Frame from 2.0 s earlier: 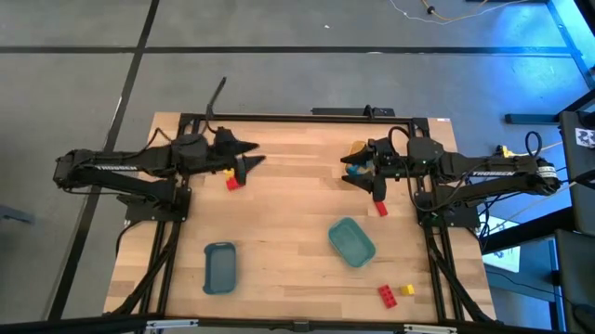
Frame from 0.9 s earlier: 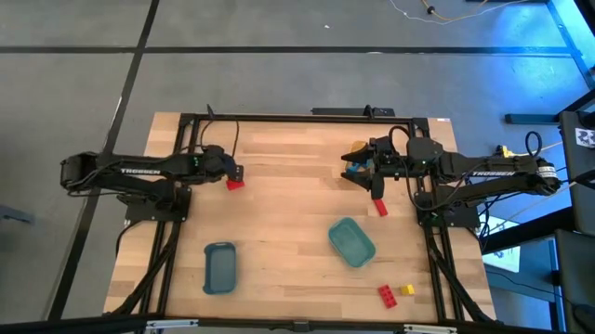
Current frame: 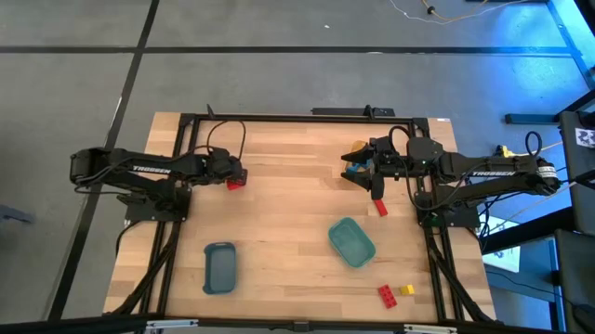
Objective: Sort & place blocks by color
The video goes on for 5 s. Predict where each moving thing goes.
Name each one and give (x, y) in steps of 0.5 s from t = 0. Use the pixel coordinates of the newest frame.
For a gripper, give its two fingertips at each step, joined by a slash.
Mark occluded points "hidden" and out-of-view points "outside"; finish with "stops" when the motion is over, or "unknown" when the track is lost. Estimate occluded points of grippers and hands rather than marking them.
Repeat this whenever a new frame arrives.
long yellow block: hidden (257, 141) (294, 157) (296, 159) (298, 161) (310, 161) (332, 166) (338, 200) (347, 229) (350, 236) (350, 239)
robot's left gripper: (229, 171)/(234, 173) (256, 137)/(260, 140) (292, 154)/(295, 155) (298, 159)/(300, 160) (298, 161)/(300, 162) (298, 159)/(300, 161) (274, 141)/(277, 153) (272, 163)/(275, 176) (271, 152)/(275, 164) (272, 151)/(275, 163) (271, 147)/(275, 159)
robot's right gripper: (341, 174)/(341, 158) (339, 173)/(340, 158) (308, 181)/(313, 160) (296, 175)/(304, 154) (296, 168)/(301, 157) (301, 166)/(304, 158) (333, 171)/(336, 163) (339, 202)/(339, 194) (349, 238)/(351, 233) (349, 246)/(353, 241) (348, 242)/(352, 236)

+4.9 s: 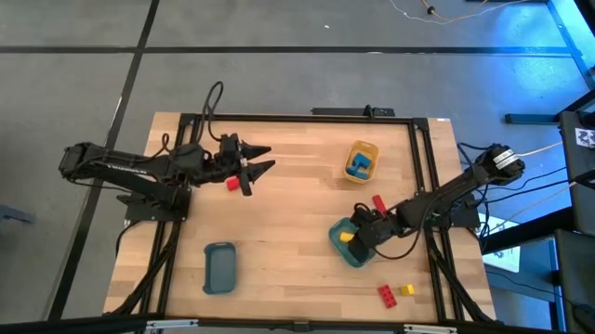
long yellow block: (350, 238) (354, 242) hidden (362, 248) stops
robot's right gripper: (348, 243)/(352, 237) (349, 244)/(353, 237) (345, 246)/(348, 238) (362, 247)/(363, 233) (386, 274)/(393, 264) (400, 290)/(415, 285) (404, 294)/(420, 289) (403, 292)/(418, 288) stops

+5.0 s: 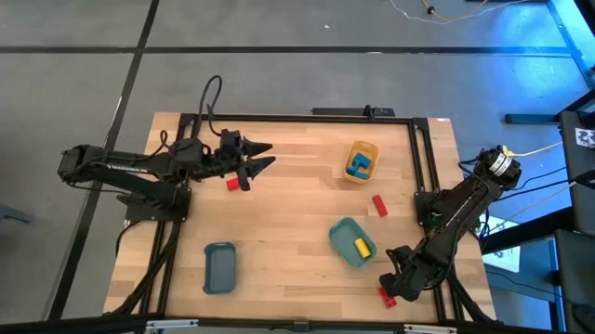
small yellow block: hidden hidden hidden hidden hidden hidden hidden (377, 254) (365, 235) (353, 220) hidden
robot's right gripper: (401, 293)/(415, 289) (402, 291)/(415, 287) (403, 292)/(417, 289) (404, 295)/(417, 292) (403, 295)/(416, 292) (401, 296)/(414, 293) (407, 295)/(410, 294) (391, 283)/(393, 281) (370, 235)/(371, 233) (360, 225)/(362, 222) (357, 239)/(360, 235)

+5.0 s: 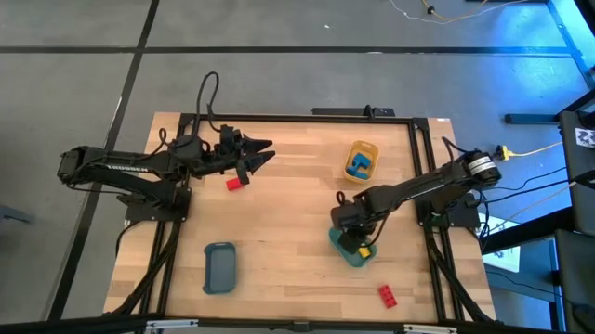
wide red block: (235, 183) (235, 183) (235, 183) (235, 183) (235, 183) (237, 181) (240, 179) (244, 176) (274, 181) (253, 226) hidden
robot's left gripper: (272, 142)/(275, 152) (272, 142)/(275, 152) (275, 150)/(276, 161) (269, 165)/(273, 174) (228, 176)/(235, 187) (228, 177)/(236, 192) (231, 181)/(236, 195) (241, 178)/(243, 184) (279, 176)/(281, 182) (254, 225)/(253, 232) (211, 253)/(210, 260)
robot's right gripper: (357, 239)/(360, 235) (355, 240)/(362, 230) (371, 217)/(381, 205) (367, 201)/(377, 195) (367, 202)/(376, 197) (367, 202)/(376, 197) (367, 202)/(376, 197) (367, 202)/(376, 197) (351, 198)/(356, 194) (332, 207)/(338, 203) (331, 212)/(337, 206)

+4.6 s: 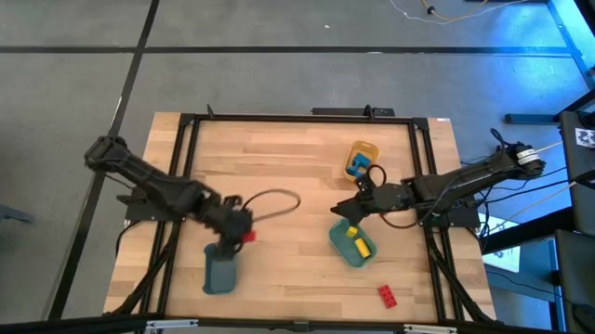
wide red block: (246, 237) hidden hidden hidden (221, 266) stops
robot's left gripper: (243, 234)/(242, 241) (211, 254)/(211, 262) (216, 258)/(215, 266) (217, 256)/(217, 265) (219, 253)/(218, 268) (243, 215)/(244, 230) (275, 173)/(275, 185) (274, 166)/(274, 177) (273, 164)/(274, 176) (273, 162)/(274, 172) (273, 160)/(274, 170)
robot's right gripper: (331, 210)/(337, 205) (331, 212)/(337, 206) (331, 210)/(337, 205) (331, 210)/(337, 205) (331, 210)/(337, 205) (330, 211)/(336, 204) (329, 207)/(331, 196) (334, 206)/(340, 197) (365, 206)/(377, 199) (373, 205)/(386, 200) (375, 209)/(389, 205)

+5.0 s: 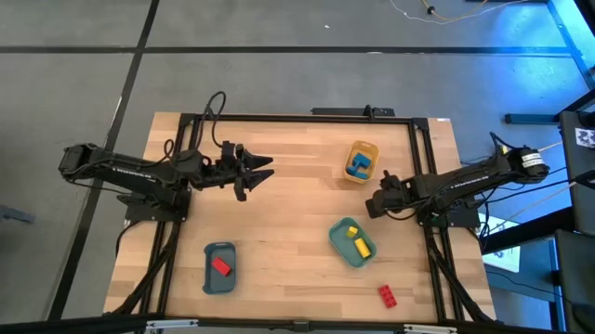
narrow red block: hidden hidden hidden (359, 195) (341, 197) (323, 199) (308, 207) (308, 205) (308, 210) (299, 196) (286, 184)
robot's left gripper: (273, 160)/(274, 170) (273, 159)/(274, 170) (273, 160)/(274, 171) (274, 162)/(274, 172) (274, 163)/(274, 173) (282, 173)/(284, 175) (300, 198)/(306, 199) (301, 204)/(307, 205) (303, 204)/(304, 205) (303, 198)/(304, 199) (280, 174)/(281, 175)
robot's right gripper: (375, 209)/(389, 205) (379, 209)/(392, 206) (382, 208)/(387, 207) (360, 201)/(364, 199) (341, 203)/(344, 200) (327, 205)/(329, 200) (312, 212)/(314, 207) (311, 210)/(313, 205) (311, 205)/(312, 204) (315, 205)/(316, 201) (332, 199)/(338, 185)

